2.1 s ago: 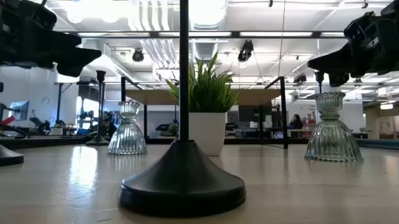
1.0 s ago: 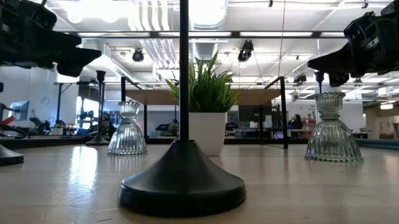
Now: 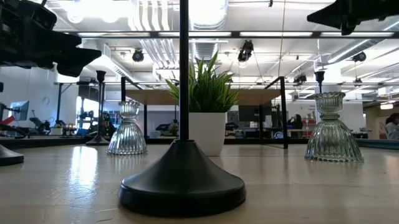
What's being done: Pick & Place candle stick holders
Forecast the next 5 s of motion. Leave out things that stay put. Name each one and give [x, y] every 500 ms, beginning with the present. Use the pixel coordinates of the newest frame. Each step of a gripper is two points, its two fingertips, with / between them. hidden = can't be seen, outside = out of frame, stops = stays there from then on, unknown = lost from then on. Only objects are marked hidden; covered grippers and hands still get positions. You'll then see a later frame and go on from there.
black metal candlestick holder: [320, 108] [320, 108] [320, 108] [320, 108] [320, 108] [320, 108] [318, 102] [306, 81] [279, 48] [251, 42] [248, 57]
robot's right gripper: [306, 19]/[306, 20] [316, 74]/[316, 74] [320, 84]/[324, 83] [318, 90]/[327, 90] [317, 94]/[329, 93] [312, 98]/[323, 97] [316, 98]/[316, 98] [309, 72]/[309, 72] [283, 26]/[283, 26] [242, 35]/[242, 35] [244, 49]/[244, 49]

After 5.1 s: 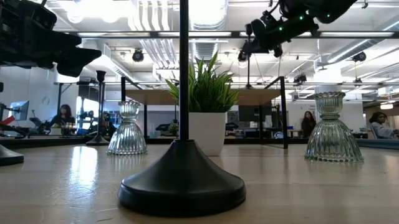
robot's right gripper: [244, 51]/[244, 51] [242, 59]/[243, 59] [245, 59]/[245, 59] [244, 59]/[245, 60] [249, 52]/[253, 54] [271, 41]/[275, 45] [310, 11]/[308, 20] [364, 19]/[360, 26] outside outside outside

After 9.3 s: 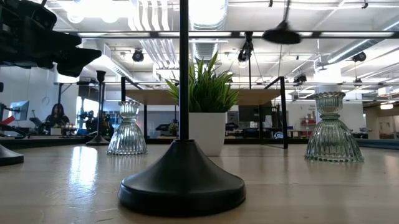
black metal candlestick holder: [287, 5] [278, 20] [268, 34] [258, 49] stops
robot's right gripper: outside [252, 6]/[252, 6] [252, 26]/[252, 26] [255, 36]/[255, 36] [255, 37]/[255, 37] [257, 33]/[258, 37] [283, 26]/[283, 33] [303, 13]/[300, 20] [317, 44]/[316, 47] [322, 76]/[322, 80] [333, 76]/[332, 80]

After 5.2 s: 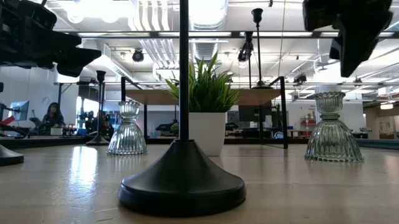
ribbed glass candle holder: [332, 128] [332, 128] [332, 128] [327, 127] [315, 124] [302, 124] [282, 114] [251, 68] [224, 46] [201, 54] [197, 59]
robot's right gripper: [346, 72]/[345, 77] [370, 90]/[363, 95] [354, 119]/[343, 120] [330, 125]/[324, 125] [308, 116]/[306, 117] [292, 122]/[295, 121] [274, 105]/[278, 106] [243, 55]/[247, 57] [225, 39]/[233, 42] [197, 50]/[206, 52] [191, 46]/[199, 49]

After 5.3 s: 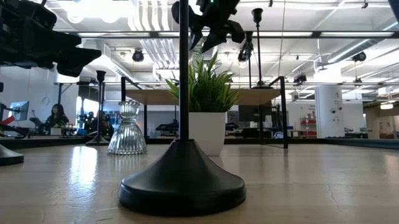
ribbed glass candle holder: [197, 57] [202, 68] [205, 72] stops
robot's right gripper: [192, 50]/[201, 52] [198, 62]/[207, 64] [202, 67]/[210, 68] [199, 70]/[209, 72] [196, 67]/[207, 69] [195, 57]/[205, 57] [187, 23]/[194, 25] [206, 36]/[206, 36] [212, 48]/[212, 48] [203, 58]/[203, 58] [203, 65]/[203, 65]

